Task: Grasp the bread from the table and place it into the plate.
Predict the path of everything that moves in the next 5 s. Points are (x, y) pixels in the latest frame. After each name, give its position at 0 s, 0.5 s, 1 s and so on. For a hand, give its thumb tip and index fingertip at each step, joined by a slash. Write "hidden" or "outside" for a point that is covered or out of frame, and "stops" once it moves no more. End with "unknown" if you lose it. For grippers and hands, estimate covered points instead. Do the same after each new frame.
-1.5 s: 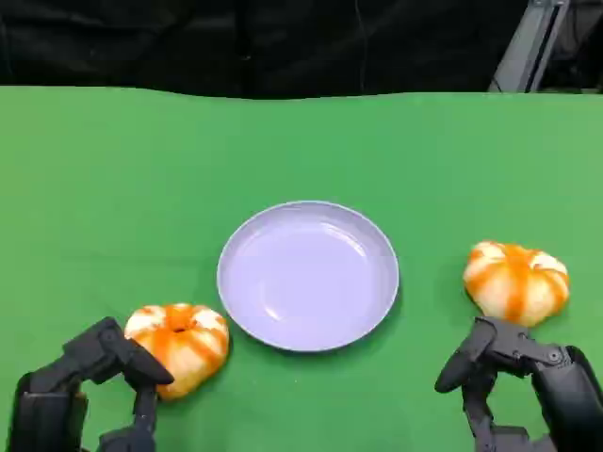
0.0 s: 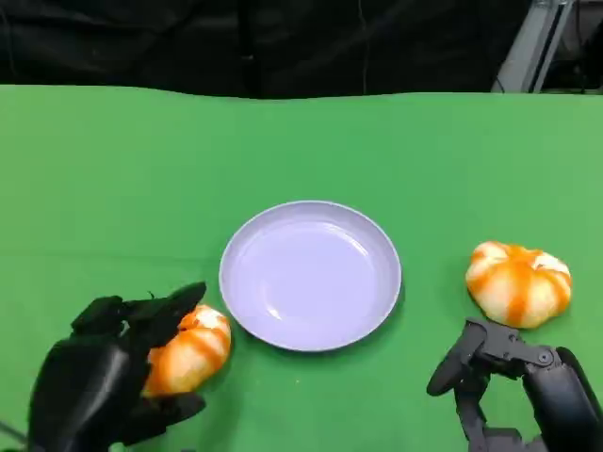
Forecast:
orange striped bread roll: (176, 350) (171, 350) (166, 349) (160, 348) (180, 305) (233, 264) (274, 270) (284, 292) (285, 297) stops
left robot hand: (204, 402)/(204, 284) (197, 394)/(201, 299) (191, 385)/(198, 313) (185, 377)/(195, 328) (205, 332)/(217, 285) (255, 289)/(270, 246) (286, 304)/(315, 228) (266, 333)/(318, 224) (234, 350)/(285, 254) (202, 369)/(238, 305) (171, 387)/(190, 355)

